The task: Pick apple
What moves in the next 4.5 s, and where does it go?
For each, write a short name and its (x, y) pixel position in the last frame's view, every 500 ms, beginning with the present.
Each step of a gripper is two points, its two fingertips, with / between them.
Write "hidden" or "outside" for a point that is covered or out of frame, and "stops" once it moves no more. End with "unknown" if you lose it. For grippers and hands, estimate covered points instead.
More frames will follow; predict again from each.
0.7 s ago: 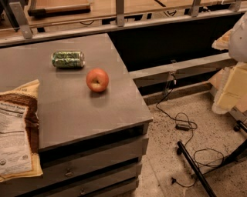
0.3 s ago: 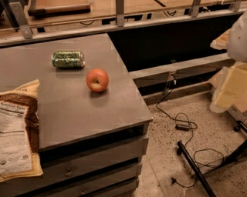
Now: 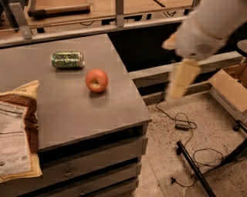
red apple: (97, 80) (97, 80) (97, 80) (97, 80) (97, 80) (97, 81) (97, 82) (95, 84) (91, 78) (88, 72)
robot gripper: (171, 100)/(163, 46) (120, 97)/(109, 50) (97, 98)/(85, 54) (95, 100)/(84, 58) (108, 103)/(100, 62) (104, 98)/(98, 63) (101, 94)/(97, 69) (99, 93)/(96, 73) (97, 88)/(91, 65) (95, 82)/(87, 58)

